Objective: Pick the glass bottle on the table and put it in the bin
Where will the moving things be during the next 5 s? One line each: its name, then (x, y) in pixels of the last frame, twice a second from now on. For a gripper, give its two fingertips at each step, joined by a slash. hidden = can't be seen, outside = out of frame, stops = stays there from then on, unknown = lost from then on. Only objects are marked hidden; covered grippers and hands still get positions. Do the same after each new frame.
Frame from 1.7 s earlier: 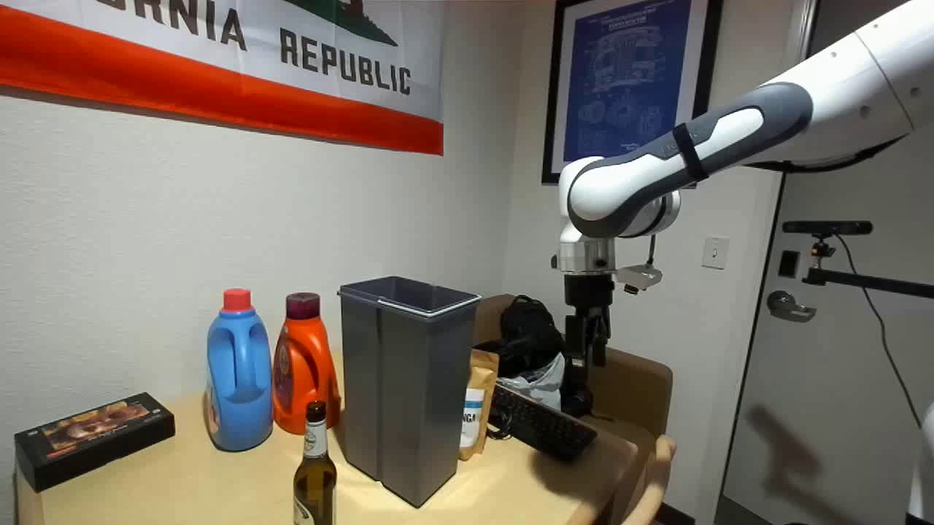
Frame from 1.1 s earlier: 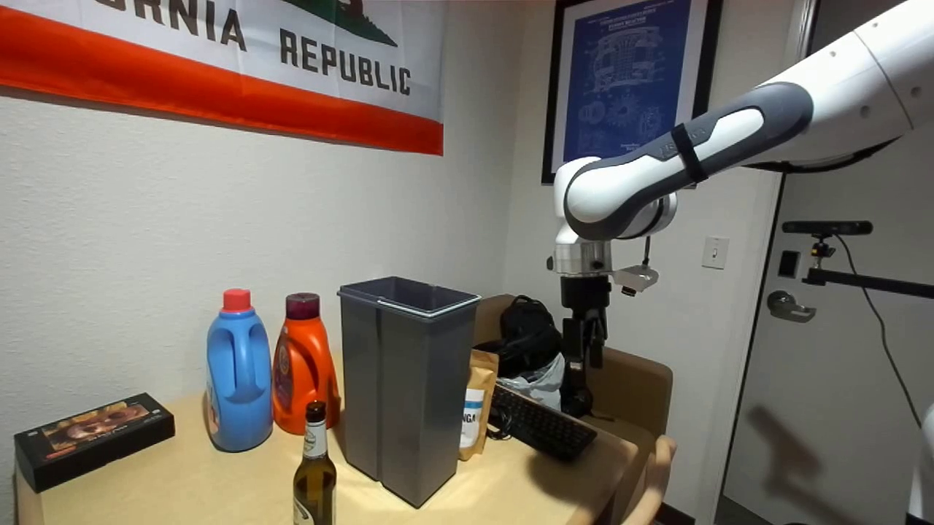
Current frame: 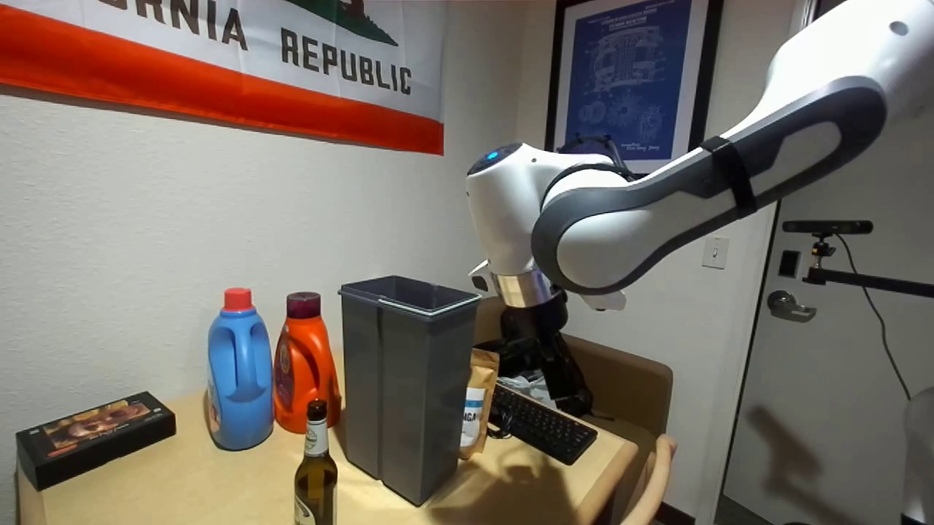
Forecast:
gripper: (552, 363)/(563, 405) (536, 349)/(559, 394) (507, 366)/(548, 405) (514, 388)/(570, 408) (520, 395)/(577, 409) (504, 390)/(564, 397) (470, 386)/(529, 384) (419, 413)/(481, 403) (369, 441)/(434, 421) (329, 428)/(393, 401) (300, 443)/(363, 411)

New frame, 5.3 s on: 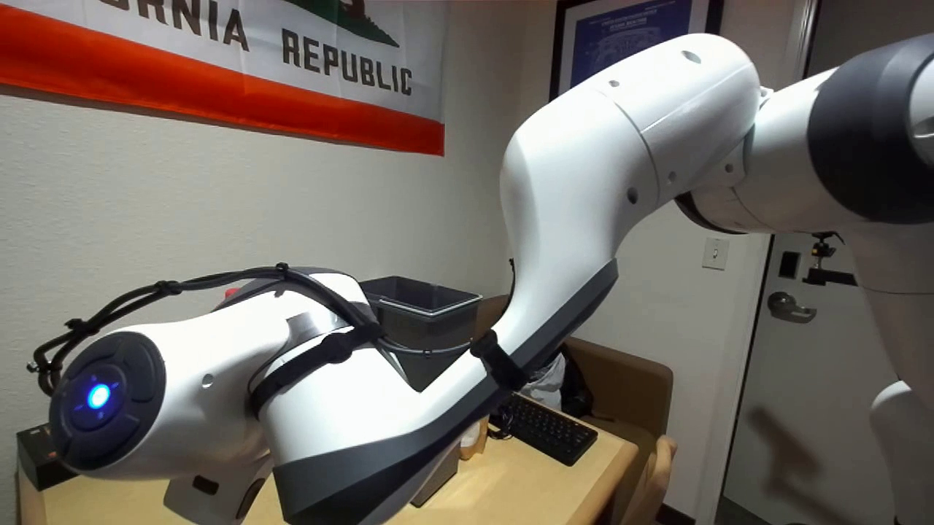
gripper: (291, 437)/(353, 407) (298, 443)/(358, 412) (291, 463)/(353, 434) (289, 457)/(351, 435) (308, 437)/(350, 424) (319, 429)/(334, 424) (321, 425)/(326, 423) (324, 422)/(329, 421) (325, 418)/(334, 415) (304, 419)/(349, 408) (284, 430)/(348, 414)

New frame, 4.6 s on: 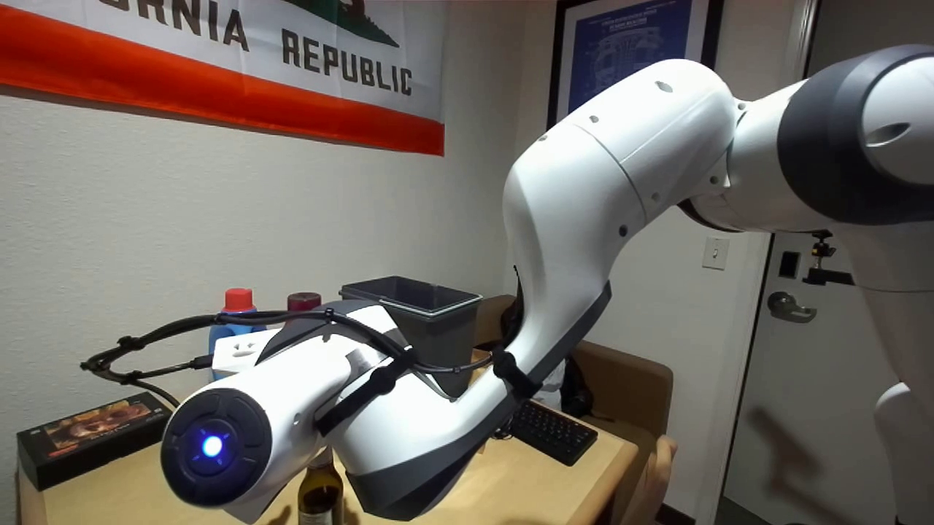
brown glass bottle: (321, 480) hidden hidden hidden hidden hidden hidden (350, 459) (350, 422) (350, 381) (366, 330)
gripper: (300, 420)/(351, 408) (277, 437)/(343, 420) (264, 471)/(335, 447) (280, 469)/(348, 446) (312, 457)/(343, 446) (322, 453)/(346, 446) (332, 431)/(355, 425) (339, 395)/(363, 391) (339, 368)/(363, 366) (347, 318)/(371, 319) (372, 268)/(396, 272)

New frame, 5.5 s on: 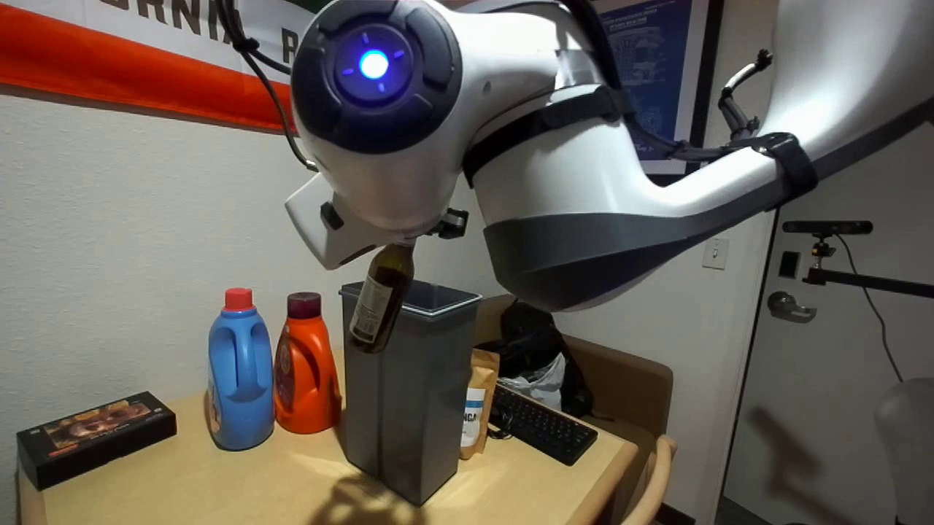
brown glass bottle: (384, 286) (398, 254) (423, 229) (449, 204) (469, 207) (477, 221) (475, 236) (468, 250) (461, 264) stops
gripper: (394, 225)/(418, 230) (411, 193)/(435, 200) (429, 173)/(452, 180) (467, 136)/(490, 144) (490, 149)/(511, 157) (501, 167)/(520, 173) (481, 192)/(499, 198) (474, 210)/(492, 215) stops

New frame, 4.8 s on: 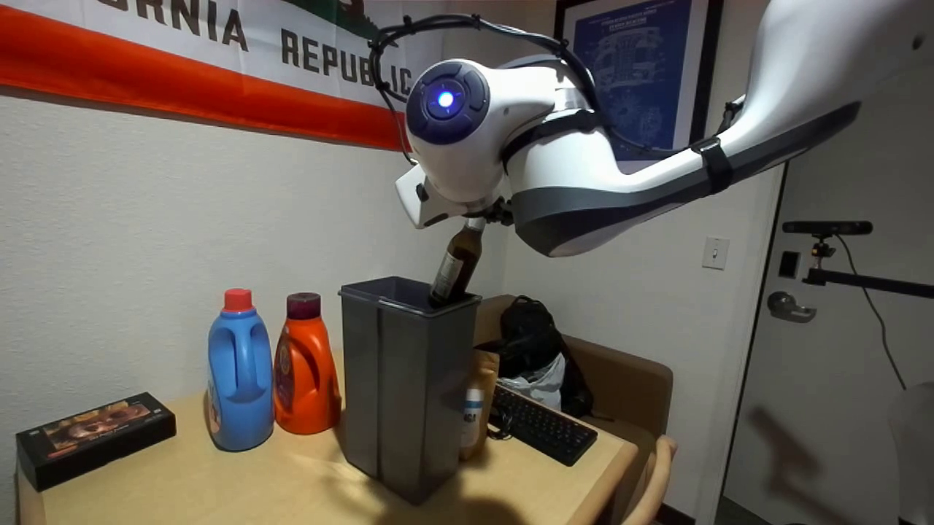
brown glass bottle: (460, 264) (453, 256) (442, 253) (431, 258) (419, 285) (413, 308) hidden hidden hidden hidden hidden
gripper: (470, 214)/(488, 220) (466, 207)/(484, 213) (460, 190)/(478, 196) (441, 209)/(458, 215) (426, 233)/(443, 237) (417, 269)/(434, 272) (421, 274)/(438, 276) (425, 290)/(442, 293) (424, 297)/(441, 299) (427, 303)/(444, 305) (431, 307)/(447, 309)

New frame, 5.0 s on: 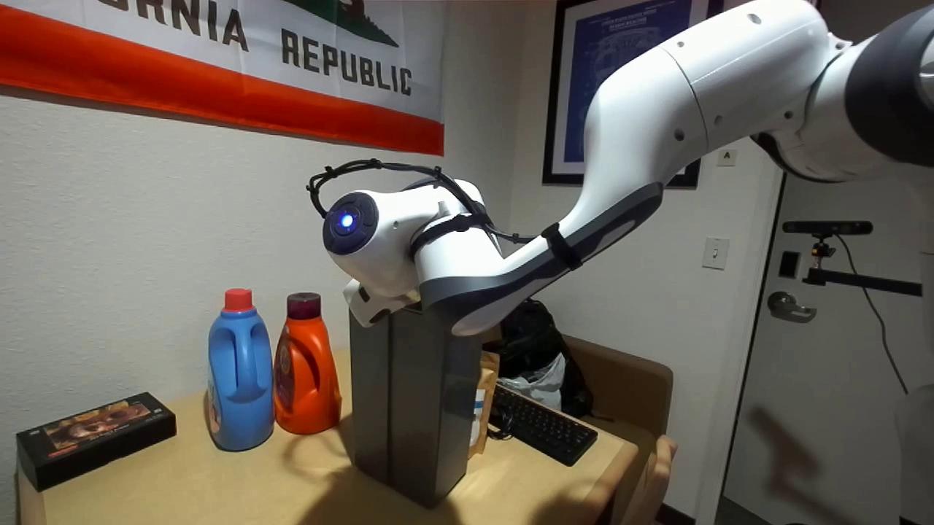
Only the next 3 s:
gripper: (431, 307)/(447, 309) (432, 308)/(448, 310) (419, 306)/(458, 310) (413, 290)/(458, 296) (423, 229)/(473, 240) (476, 216)/(532, 227) (532, 249)/(588, 261)

